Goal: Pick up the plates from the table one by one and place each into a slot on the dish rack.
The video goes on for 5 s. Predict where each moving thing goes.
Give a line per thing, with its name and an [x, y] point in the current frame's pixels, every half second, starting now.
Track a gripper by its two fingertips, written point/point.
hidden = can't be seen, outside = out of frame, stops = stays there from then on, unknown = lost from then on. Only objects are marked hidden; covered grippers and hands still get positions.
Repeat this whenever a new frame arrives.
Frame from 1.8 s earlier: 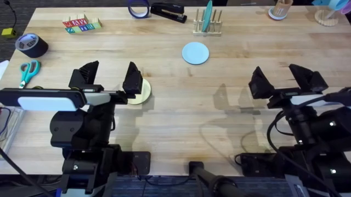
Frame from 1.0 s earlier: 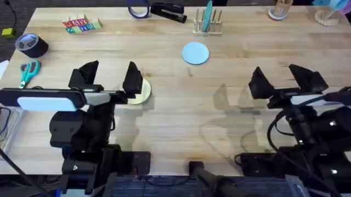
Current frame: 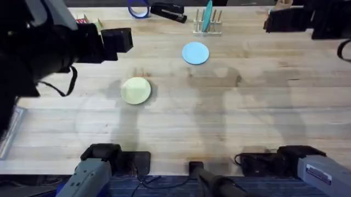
robot's left gripper: [83, 33]/[120, 33] [86, 38]/[122, 38] [101, 48]/[134, 48] [103, 56]/[135, 55] [114, 58]/[114, 58] [116, 75]/[116, 75] [118, 71]/[118, 71] [121, 75]/[121, 75] [119, 74]/[119, 74] [115, 72]/[115, 72] [115, 72]/[115, 72]
robot's right gripper: [268, 25]/[301, 25] [268, 18]/[301, 18] [268, 18]/[301, 18] [268, 18]/[301, 18] [268, 18]/[301, 18] [269, 15]/[302, 15] stops

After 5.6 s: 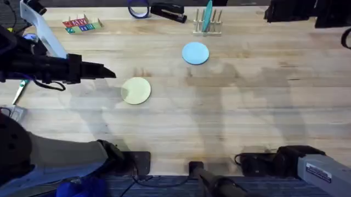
robot's left gripper: [113, 74]/[113, 74] [116, 74]/[116, 74] [118, 77]/[118, 77] [126, 82]/[126, 82] stops
robot's right gripper: [269, 15]/[302, 13] [269, 15]/[302, 13] [269, 15]/[302, 13] [269, 15]/[302, 13] [269, 14]/[302, 13] [270, 9]/[304, 7] [259, 2]/[283, 15] [218, 17]/[234, 36] [186, 33]/[205, 47] [170, 58]/[188, 68] [149, 81]/[167, 88]

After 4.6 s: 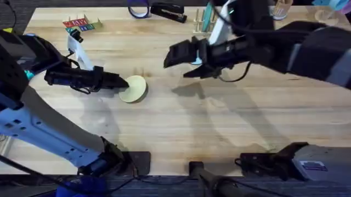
pale yellow plate: [133, 89] [133, 89] [133, 89] [133, 89] [133, 89] [132, 89] [132, 89] [132, 89] [132, 89] [132, 88] [137, 81]
robot's left gripper: [127, 84]/[127, 84] [127, 84]/[127, 84] [127, 84]/[127, 84] [127, 84]/[127, 84] [127, 84]/[127, 84] [127, 84]/[127, 84] [127, 84]/[127, 84] [127, 84]/[127, 84] [127, 84]/[127, 84] [126, 84]/[126, 84] [115, 77]/[115, 77]
robot's right gripper: [167, 65]/[185, 74] [146, 83]/[164, 90] [139, 84]/[158, 92] [132, 84]/[152, 91] [125, 81]/[144, 90] [123, 81]/[142, 90] [125, 82]/[142, 90] [133, 88]/[140, 91] [137, 89]/[140, 90] [138, 88]/[138, 88] [143, 82]/[143, 82]

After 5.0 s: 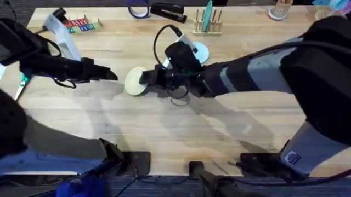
pale yellow plate: [137, 81] [146, 60] [162, 36] [179, 8] [207, 0] hidden hidden hidden hidden hidden hidden
robot's left gripper: [115, 77]/[115, 77] [101, 66]/[101, 66] [79, 63]/[81, 63] [67, 55]/[100, 62] stops
robot's right gripper: [143, 82]/[143, 82] [153, 61]/[153, 61] [163, 37]/[163, 37] [186, 6]/[186, 6] outside outside outside outside outside outside [207, 4]/[208, 4]

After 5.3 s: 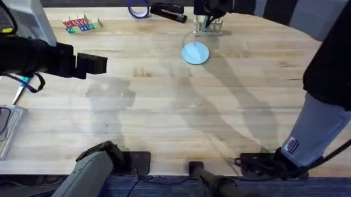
pale yellow plate: [202, 7] [203, 12] [204, 15] stops
robot's left gripper: [68, 54]/[100, 61] [68, 54]/[100, 61] [68, 54]/[100, 61] [68, 54]/[100, 61] [68, 54]/[100, 61] [68, 54]/[100, 61] [68, 54]/[100, 61] [76, 53]/[107, 58] [106, 35]/[135, 39] [151, 28]/[173, 26] [171, 33]/[187, 27]
robot's right gripper: [208, 6]/[208, 6] [208, 9]/[208, 9] [207, 17]/[207, 17] [205, 16]/[208, 16] [206, 2]/[211, 3] outside outside outside outside outside outside

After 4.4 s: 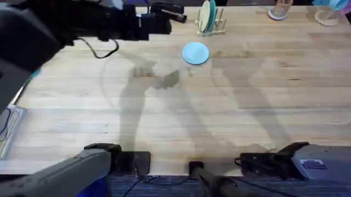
robot's left gripper: [145, 28]/[168, 27] [169, 30]/[185, 25] [181, 36]/[193, 31] [197, 37]/[197, 37] [196, 28]/[196, 28] [189, 26]/[189, 26] [190, 33]/[190, 33] [192, 37]/[192, 37] [195, 33]/[195, 33] [190, 42]/[190, 42] [189, 44]/[189, 44]

